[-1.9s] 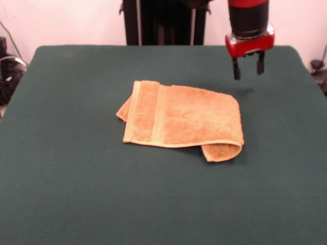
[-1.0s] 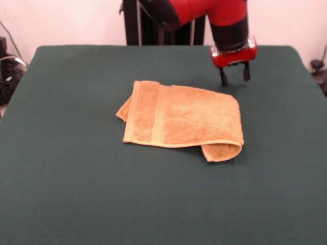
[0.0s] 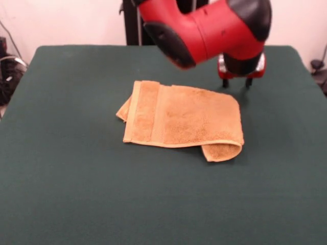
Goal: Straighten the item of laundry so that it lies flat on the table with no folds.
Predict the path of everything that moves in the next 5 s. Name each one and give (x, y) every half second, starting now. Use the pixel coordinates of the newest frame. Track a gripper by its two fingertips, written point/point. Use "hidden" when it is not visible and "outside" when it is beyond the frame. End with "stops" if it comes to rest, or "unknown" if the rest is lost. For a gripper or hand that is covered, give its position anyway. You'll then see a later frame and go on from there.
gripper: (248, 87)/(231, 87) (249, 89)/(232, 88) (249, 89)/(232, 88) (252, 90)/(235, 89) (281, 100)/(261, 102) (313, 106)/(290, 109) (319, 114)/(298, 117) (311, 117)/(290, 119) (290, 121)/(269, 122) (270, 122)/(249, 123) (278, 126)/(258, 128)

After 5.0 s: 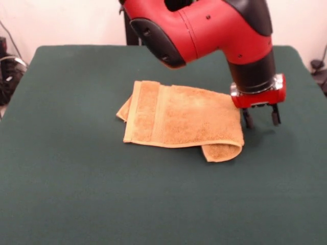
orange towel: (184, 118) (184, 118) (181, 118) (176, 117) (176, 118) (172, 116) (173, 115) (178, 117) (175, 118) (171, 117) (172, 118)
gripper: (278, 126)/(258, 128) (277, 126)/(257, 128) (261, 124)/(242, 126) (252, 120)/(232, 122) (251, 113)/(231, 115) (233, 107)/(213, 109) (243, 109)/(223, 111) (256, 118)/(237, 121) (251, 118)/(232, 121) (239, 103)/(219, 106) (235, 97)/(214, 100)

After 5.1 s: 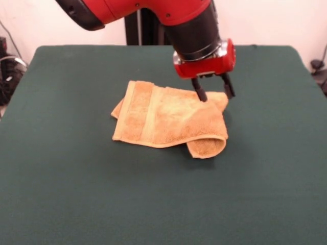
orange towel: (172, 118) (172, 118) (183, 121) (190, 125) (193, 127) stops
gripper: (236, 97)/(215, 100) (226, 104)/(206, 106) (238, 112)/(219, 115) (255, 125)/(235, 128) (258, 130)/(238, 132) (259, 132)/(238, 133) (255, 134)/(236, 134) (241, 134)/(240, 134) stops

